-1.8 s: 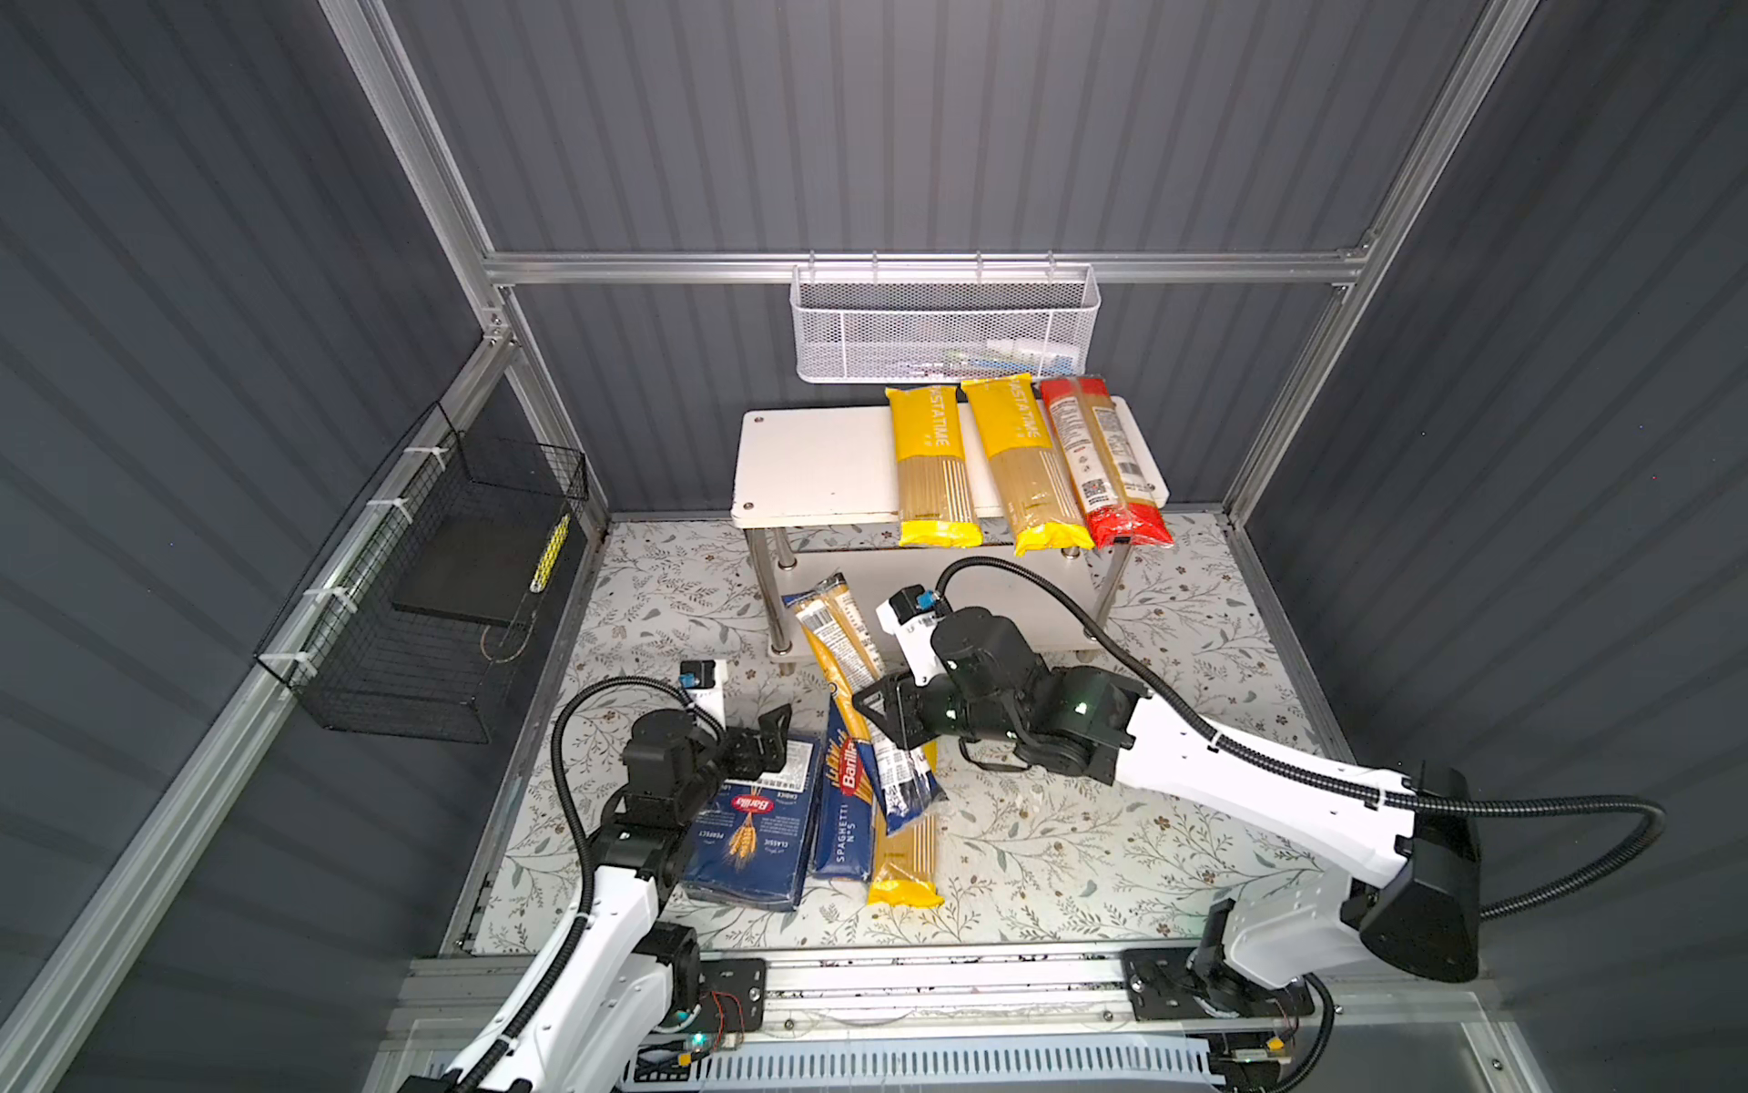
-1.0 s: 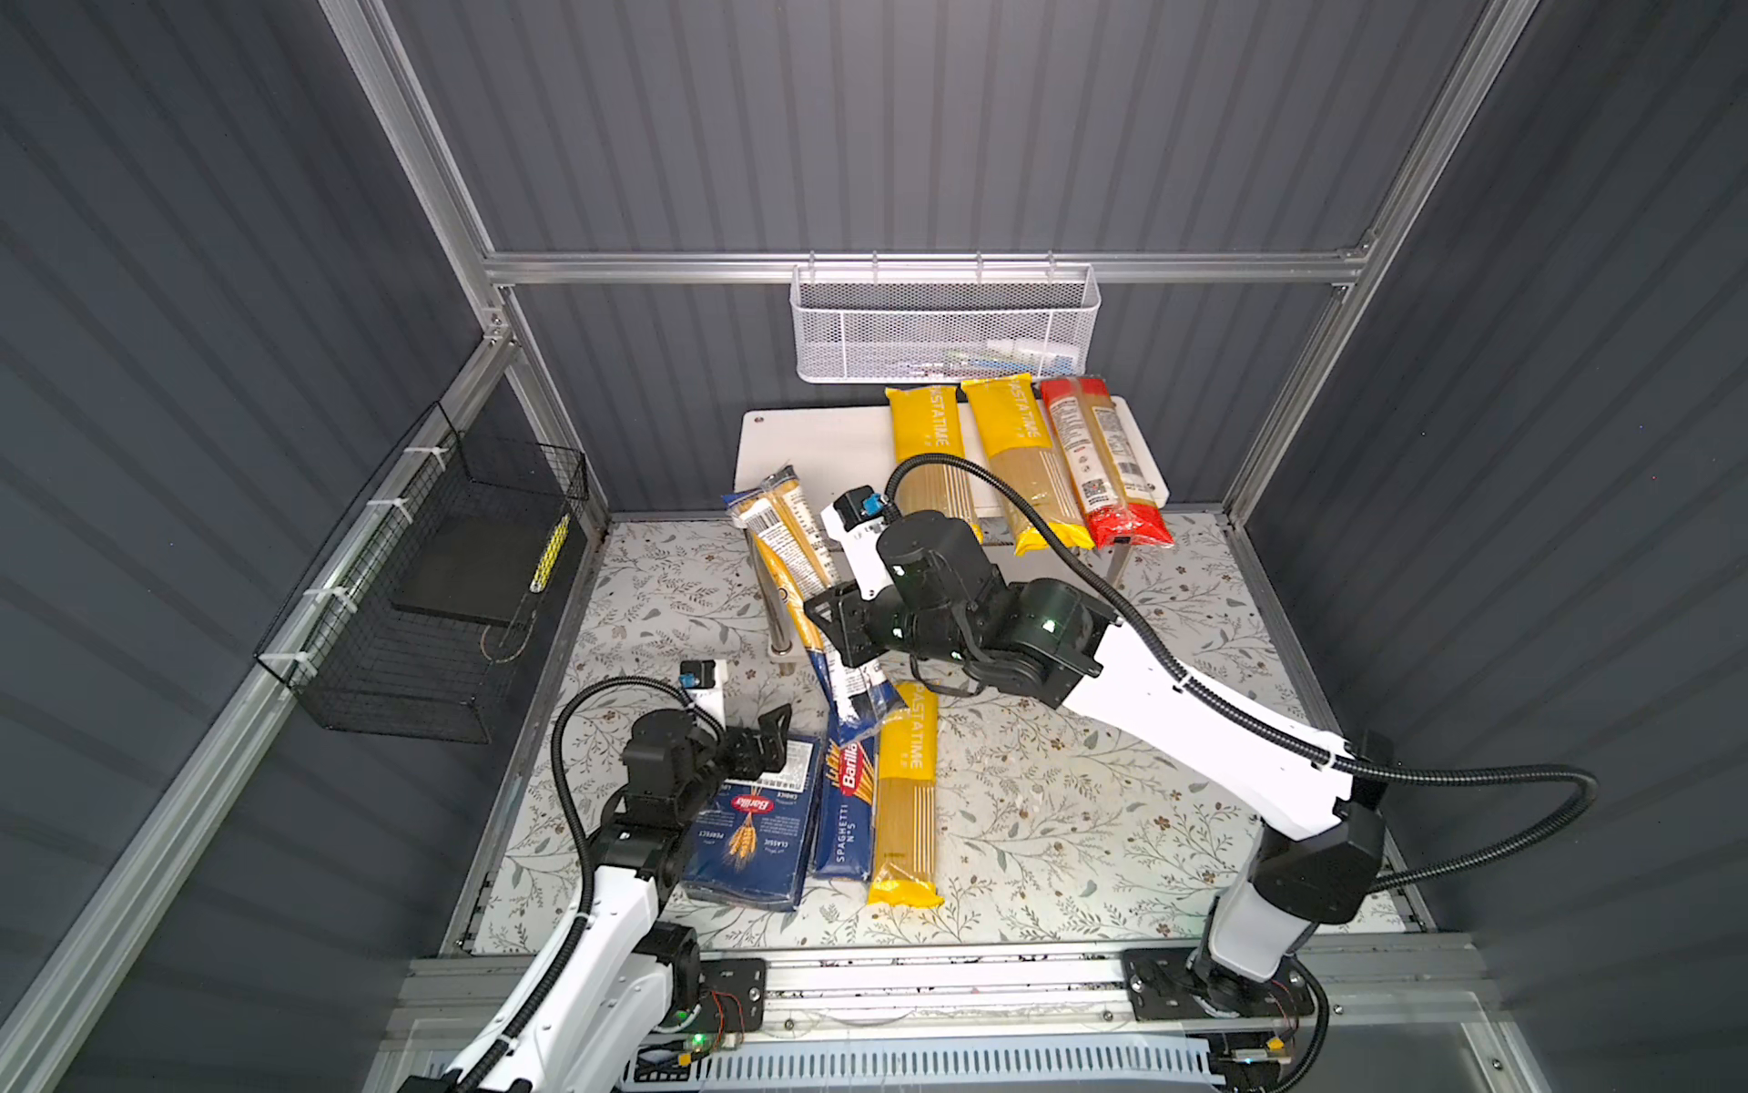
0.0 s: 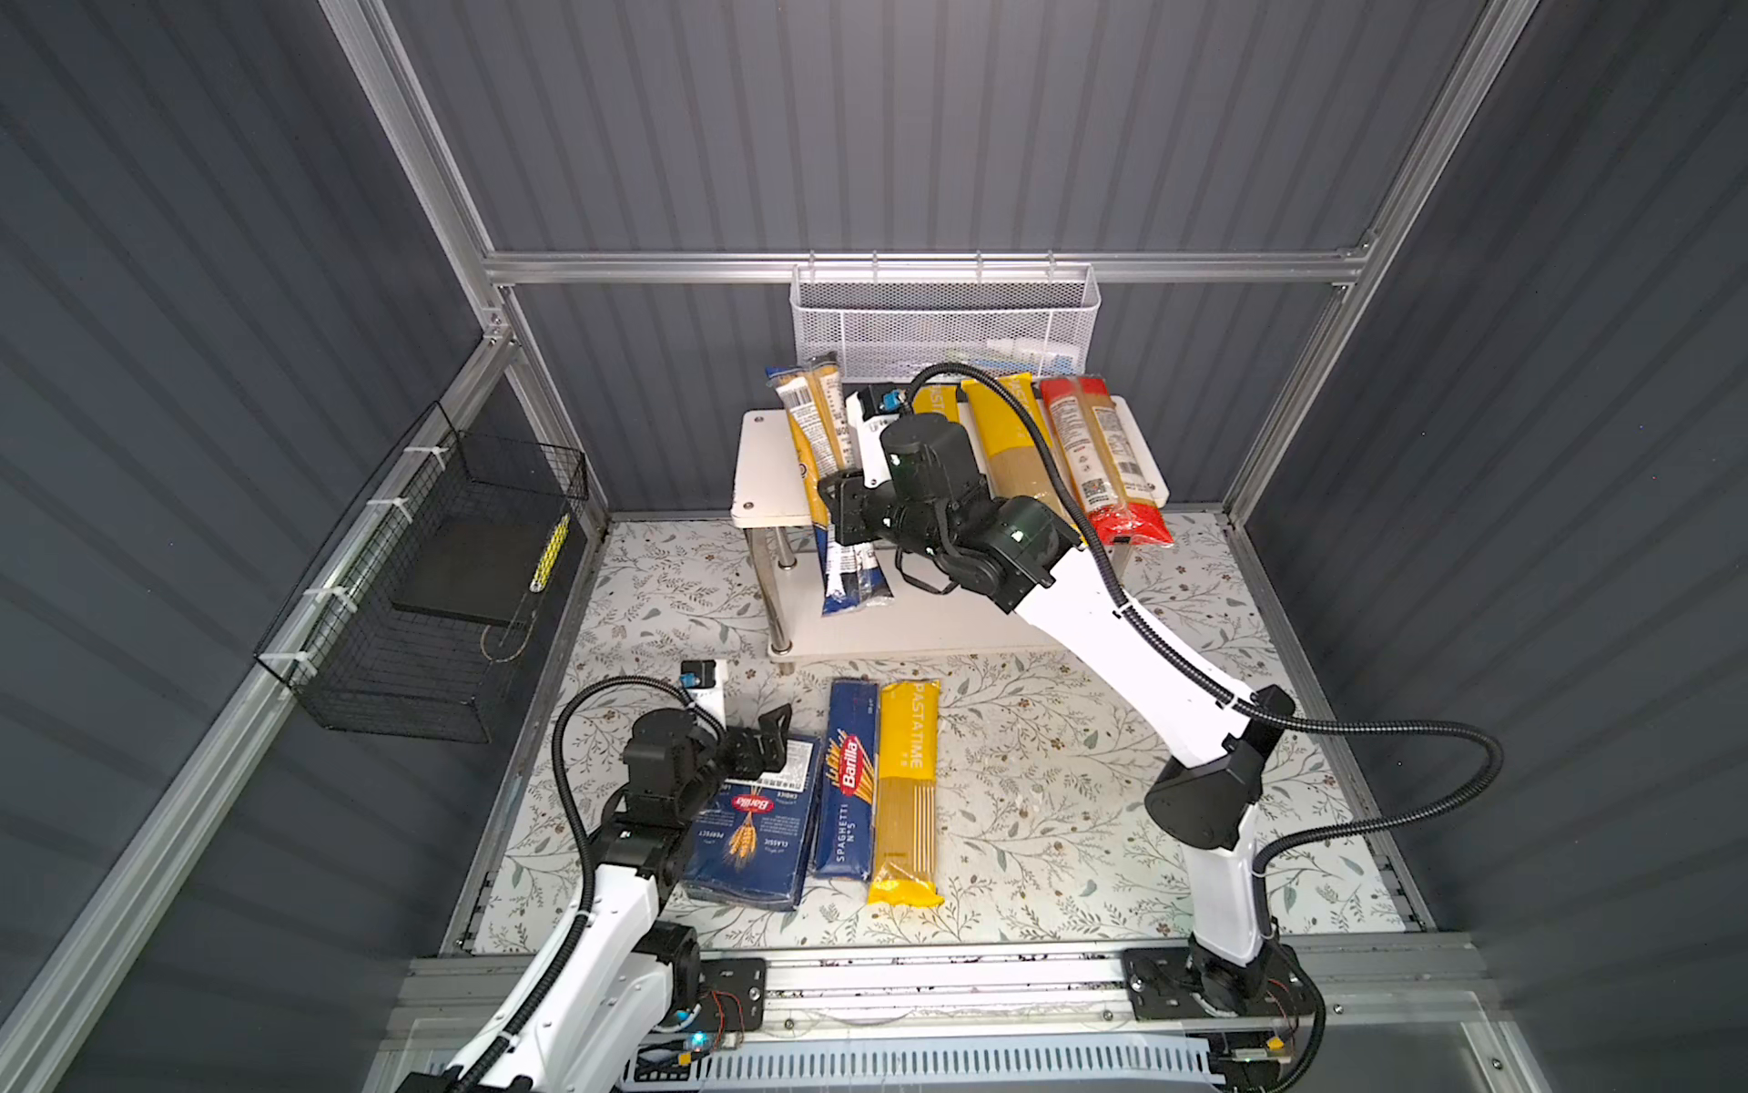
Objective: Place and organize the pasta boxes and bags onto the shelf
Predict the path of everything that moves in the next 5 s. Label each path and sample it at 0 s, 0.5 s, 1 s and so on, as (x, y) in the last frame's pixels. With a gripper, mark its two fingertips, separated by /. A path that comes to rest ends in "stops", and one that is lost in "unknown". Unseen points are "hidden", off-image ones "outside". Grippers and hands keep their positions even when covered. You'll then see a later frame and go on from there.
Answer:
blue and clear spaghetti bag: (830, 481) (830, 450) (832, 442) (823, 476) stops
right gripper: (819, 492)/(860, 486) (819, 459)/(860, 455) (818, 440)/(863, 437) (809, 418)/(861, 418) (807, 453)/(859, 449) (810, 525)/(856, 513) (813, 597)/(853, 578) (808, 613)/(844, 592) (784, 596)/(822, 574) (747, 588)/(785, 566) (729, 590)/(767, 568)

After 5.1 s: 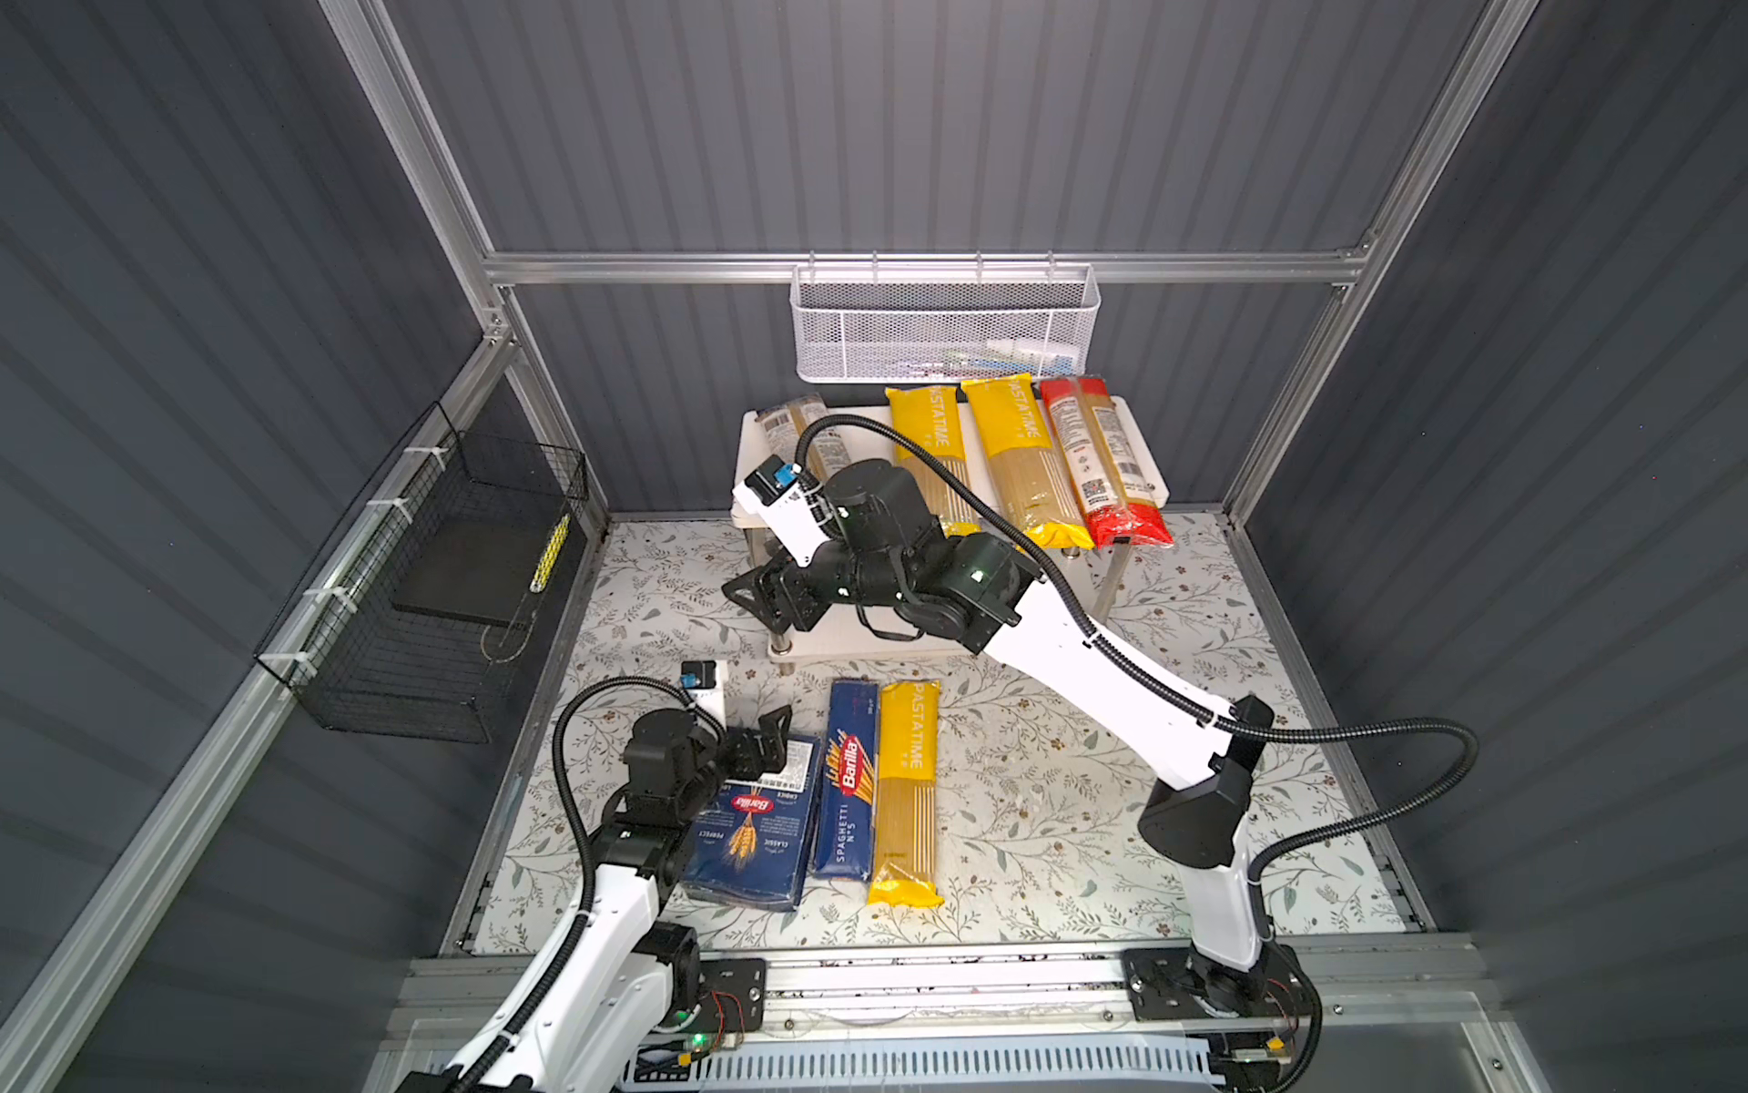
yellow spaghetti bag: (904, 792) (904, 792) (904, 792) (904, 792) (904, 792) (915, 792) (935, 792) stops
left gripper: (789, 708)/(781, 762) (789, 702)/(781, 760) (789, 702)/(781, 760) (793, 705)/(784, 762) (801, 711)/(790, 767) (814, 717)/(799, 772) (829, 722)/(809, 777) (837, 728)/(815, 781) stops
right gripper: (724, 590)/(762, 568) (803, 713)/(844, 689) (897, 800)/(914, 756) (903, 823)/(916, 773) (881, 824)/(896, 773) (886, 824)/(900, 773) (910, 834)/(922, 782) (916, 837)/(936, 788) (919, 839)/(949, 794) (912, 842)/(962, 809) (914, 841)/(965, 809)

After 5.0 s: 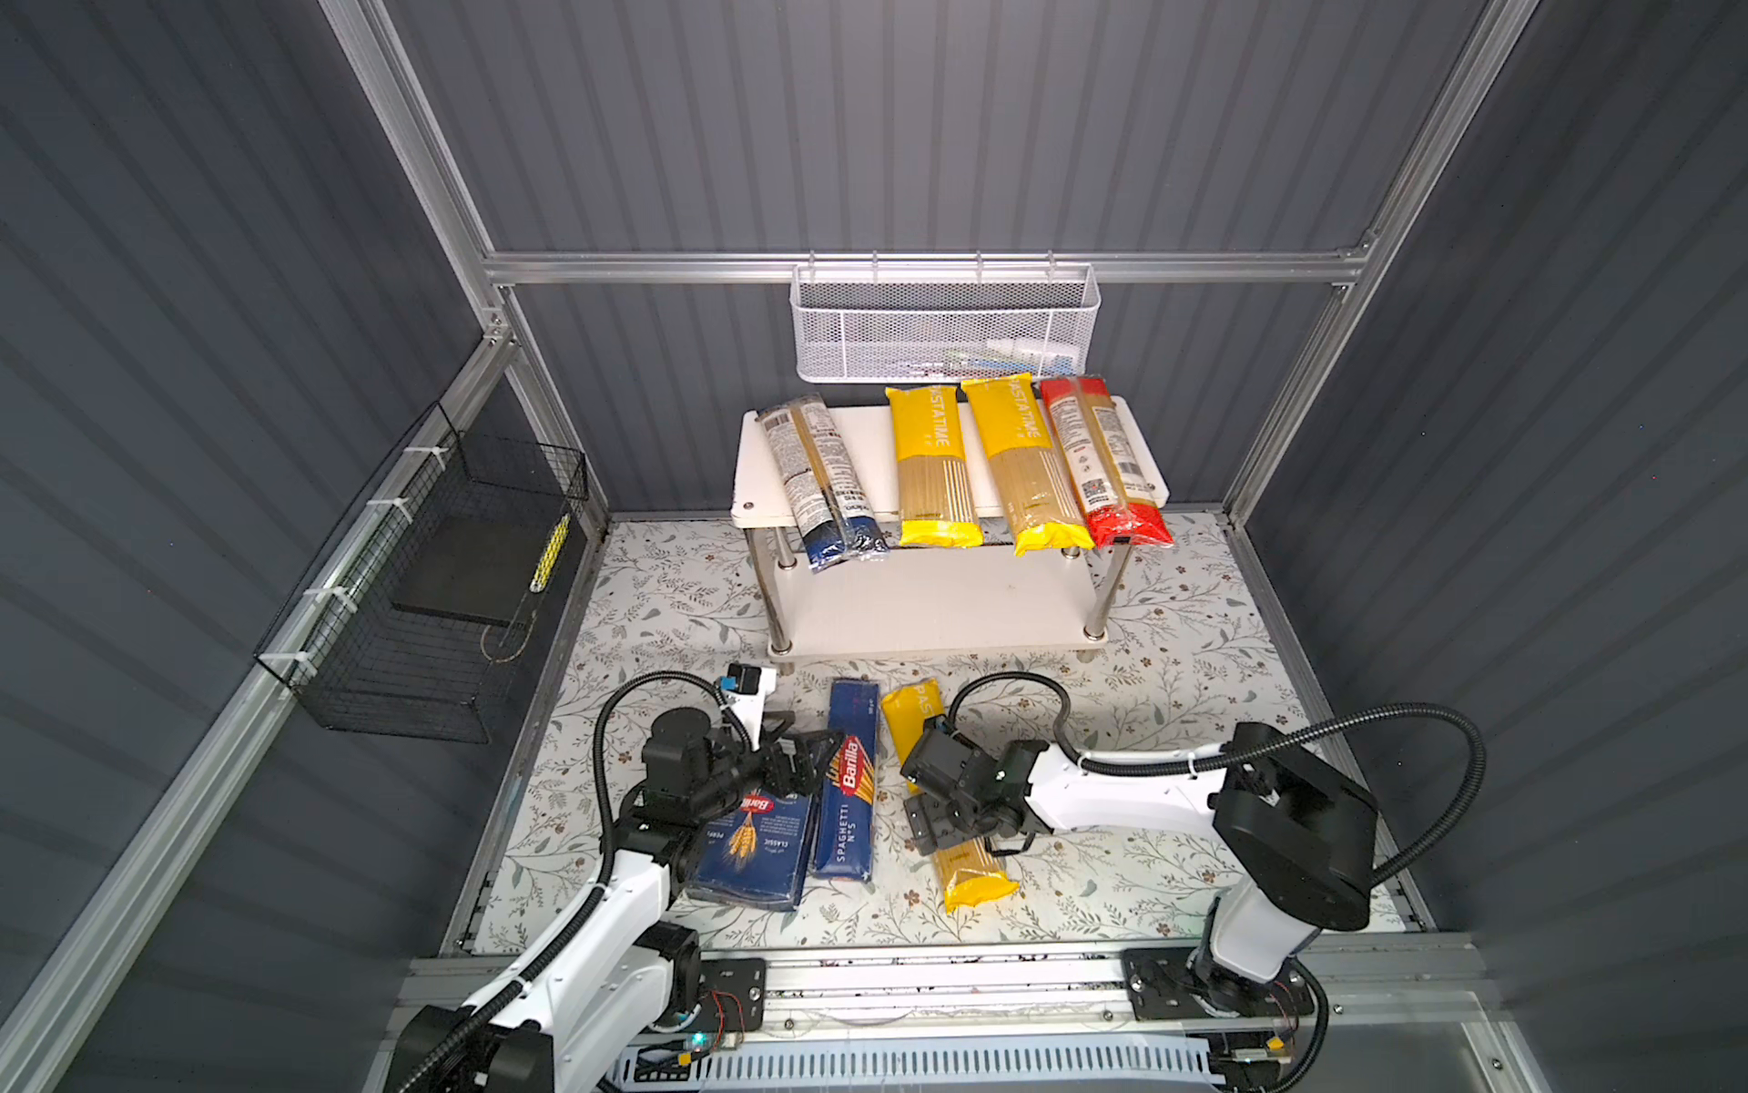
yellow spaghetti bag: (948, 792) (948, 792) (963, 792) (986, 792) (1030, 751) (1052, 719) (1057, 675) (1049, 640) (1046, 625) stops
right gripper: (912, 842)/(964, 809) (931, 831)/(975, 812) (952, 832)/(995, 814) (983, 833)/(1024, 817) (1024, 787)/(1068, 779) (1043, 746)/(1087, 741) (1046, 702)/(1090, 697) (1036, 671)/(1080, 668) (1030, 655)/(1074, 652) (1029, 635)/(1076, 632) (1035, 640)/(1074, 649)

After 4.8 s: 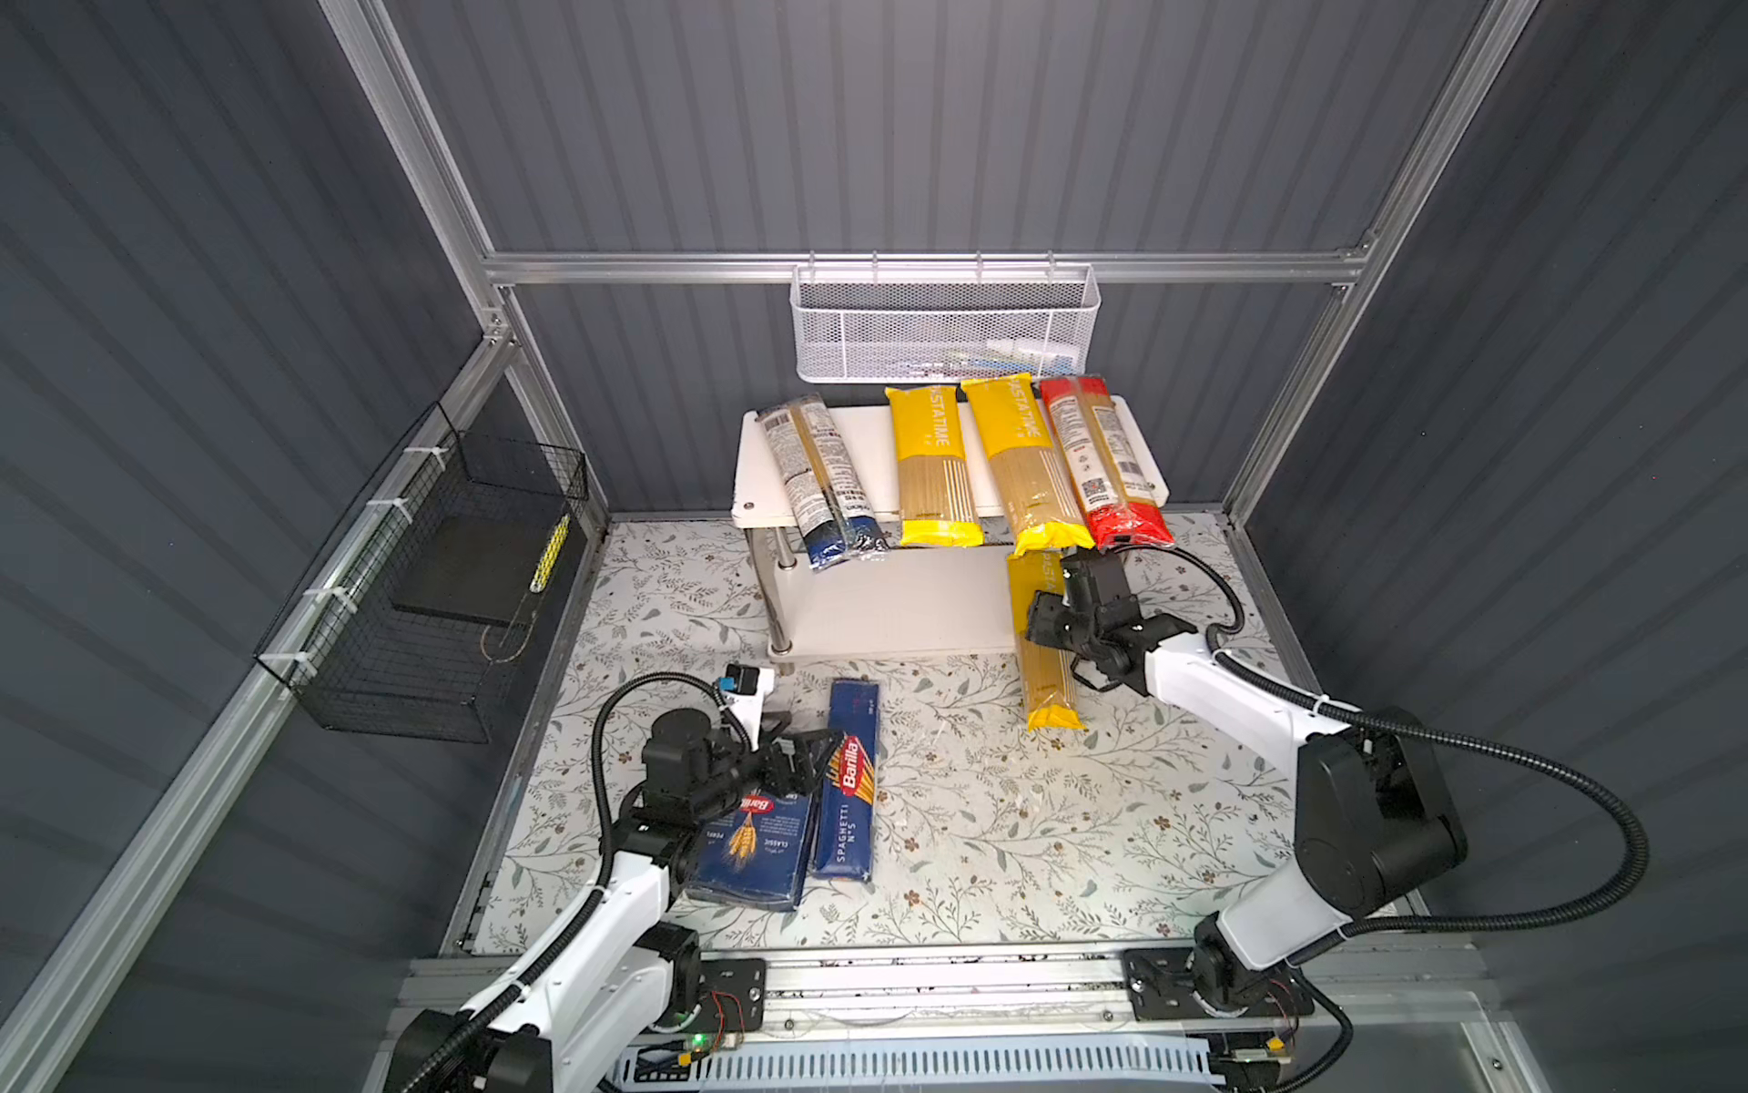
right gripper: (1027, 620)/(1079, 618) (1047, 670)/(1068, 695) (1030, 735)/(1052, 769) (1007, 742)/(1036, 778) (989, 721)/(1017, 756) (984, 692)/(1007, 727) (989, 669)/(1011, 705) (995, 684)/(1021, 728) (967, 749)/(996, 795) (907, 809)/(921, 856) (868, 836)/(876, 883)

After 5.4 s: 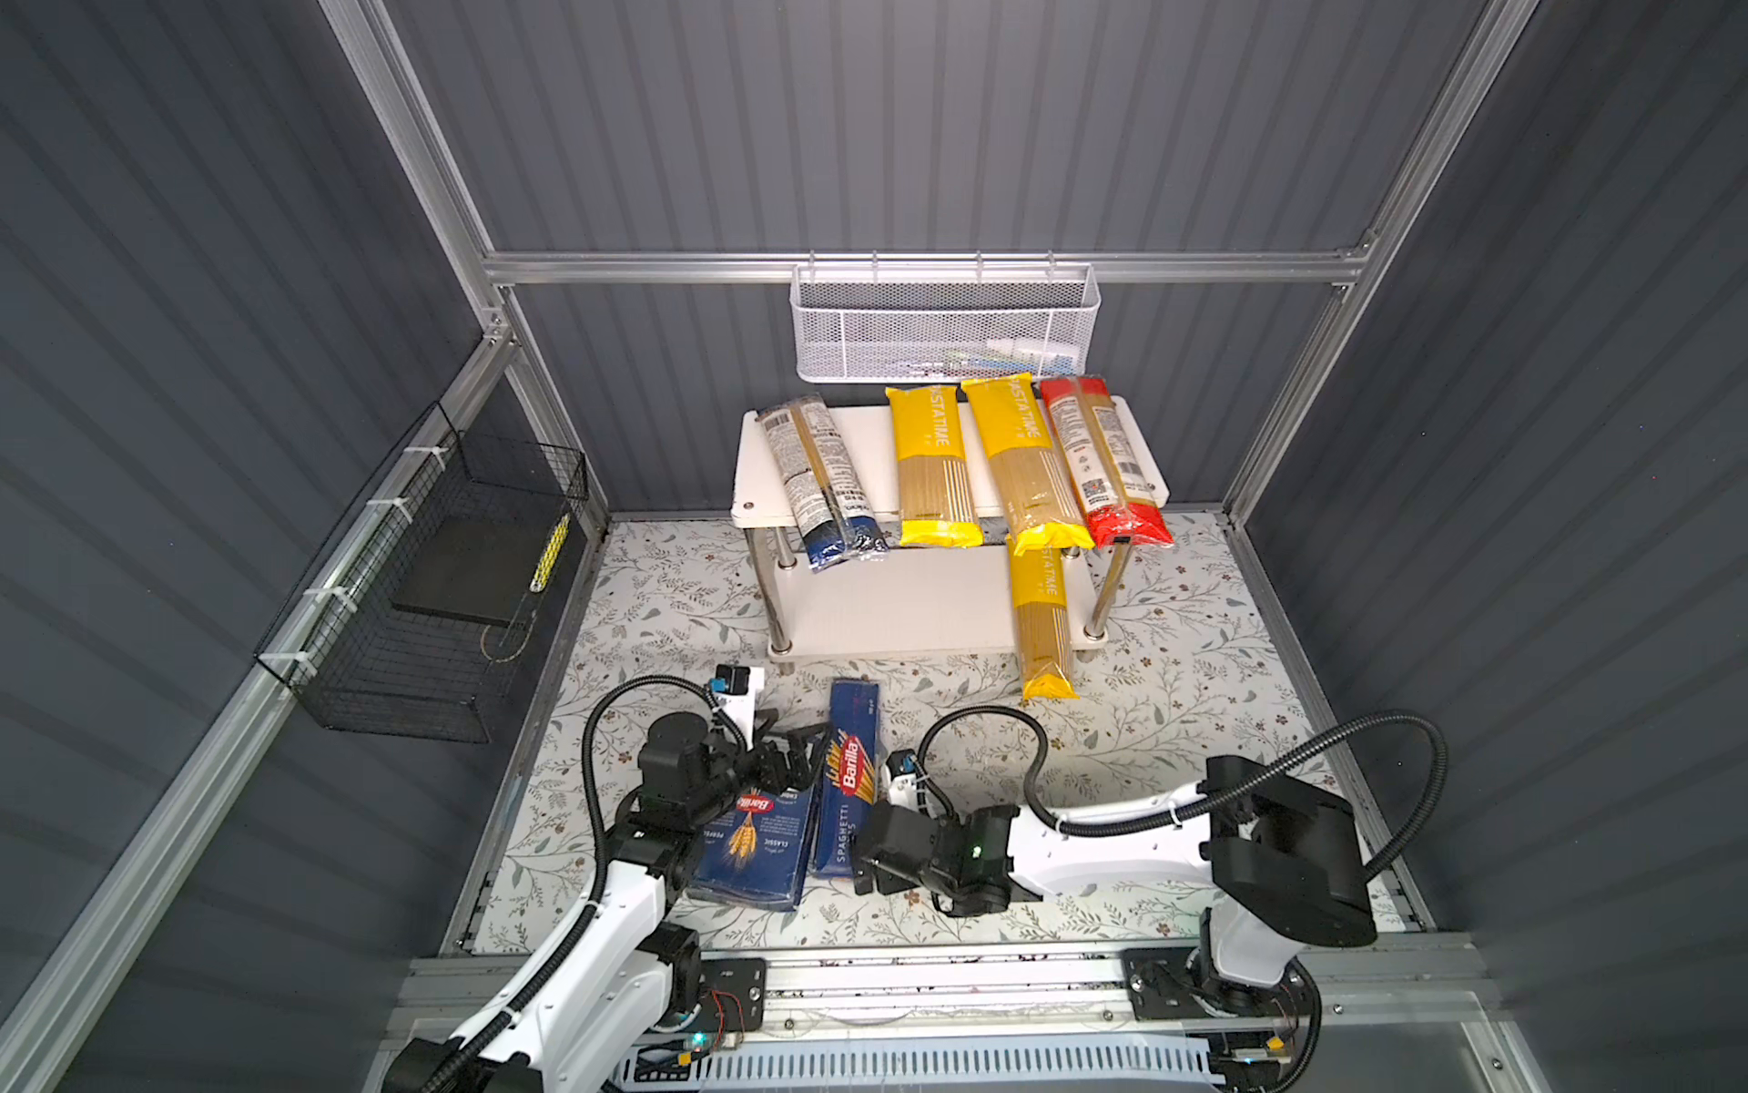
narrow blue Barilla spaghetti box: (849, 779) (849, 779) (858, 779) (871, 779) (871, 779) (871, 779) (870, 779) (870, 778) (879, 777) (897, 779) (924, 764)
right gripper: (852, 847)/(863, 891) (818, 838)/(830, 885) (846, 839)/(860, 886) (894, 841)/(907, 888) (883, 847)/(907, 892) (858, 846)/(894, 884) (858, 843)/(896, 876) (867, 843)/(912, 852) (884, 844)/(929, 829) (905, 844)/(947, 827) (939, 837)/(980, 819)

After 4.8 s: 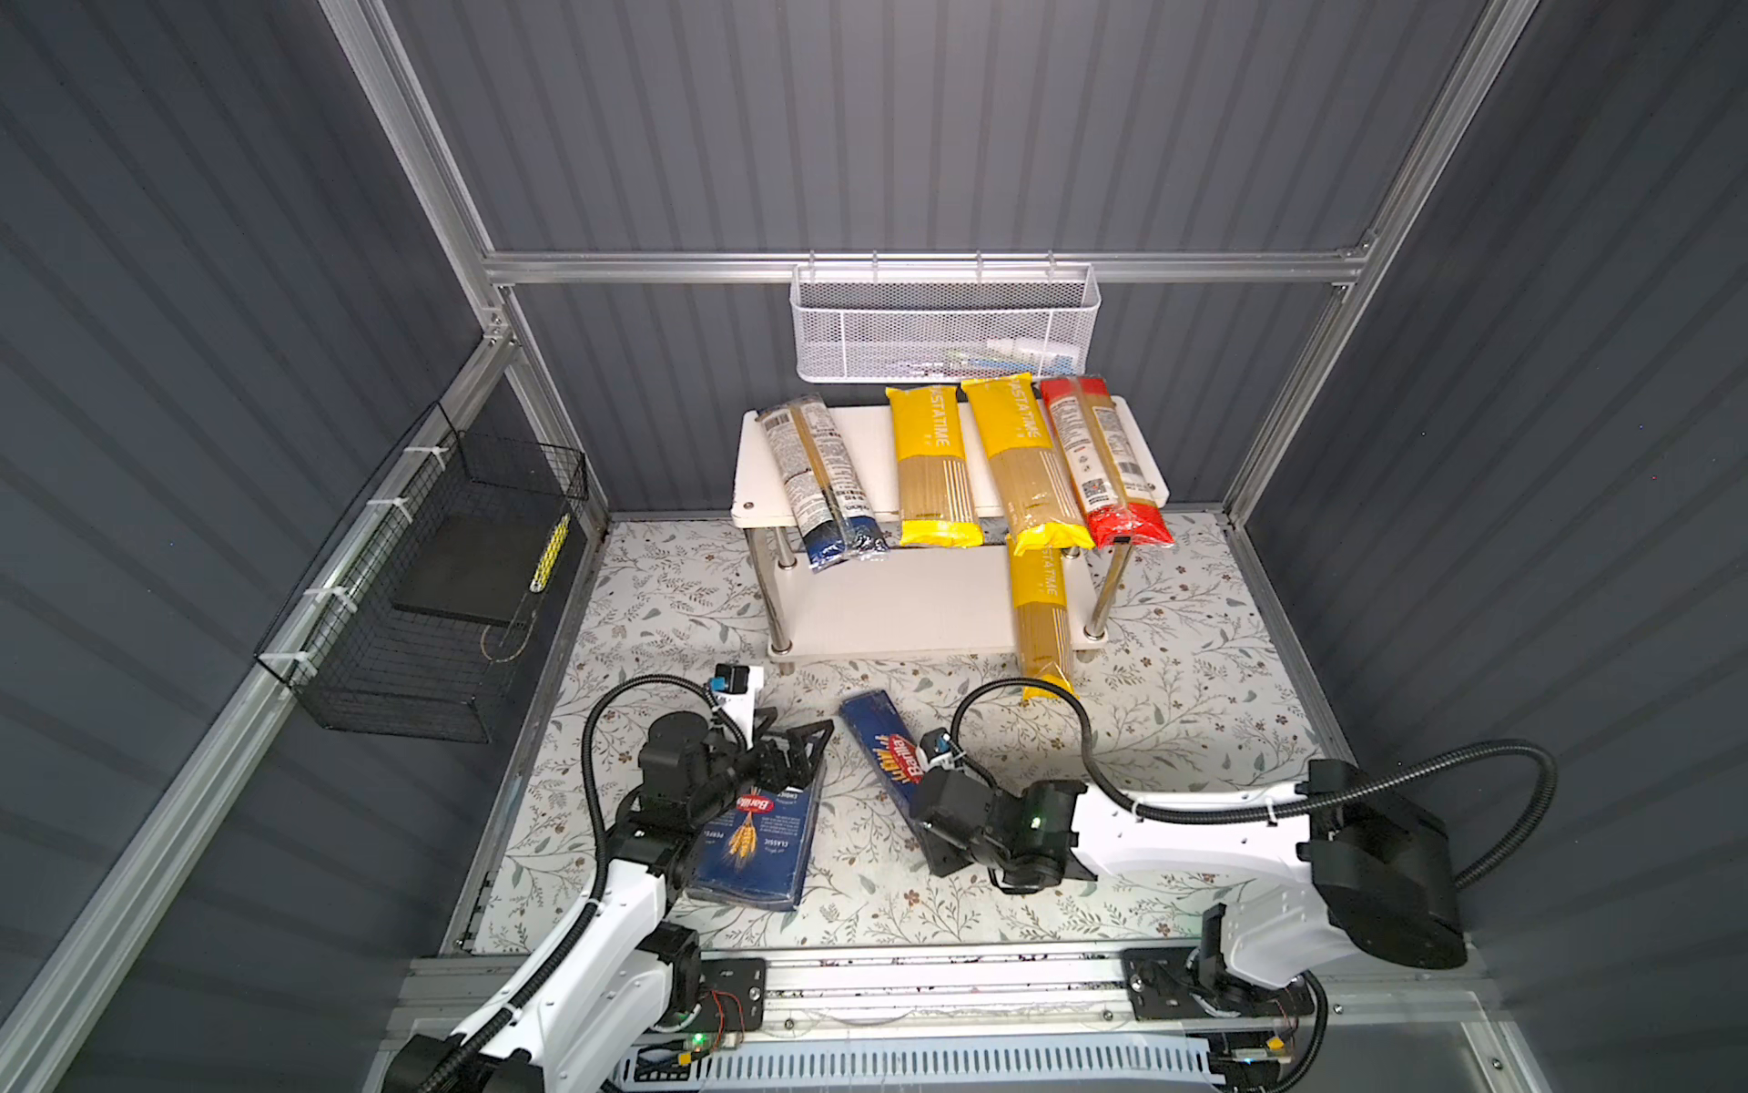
narrow blue Barilla spaghetti box: (907, 779) (943, 747) (975, 707) (985, 663) (984, 637) (984, 615) stops
right gripper: (918, 844)/(959, 825) (963, 828)/(1004, 812) (987, 786)/(1027, 774) (987, 727)/(1025, 720) (982, 689)/(1020, 683) (978, 662)/(1014, 657) (969, 650)/(1011, 645) (967, 656)/(1012, 660) (985, 690)/(1009, 723) (977, 713)/(1002, 755) (954, 724)/(981, 763)

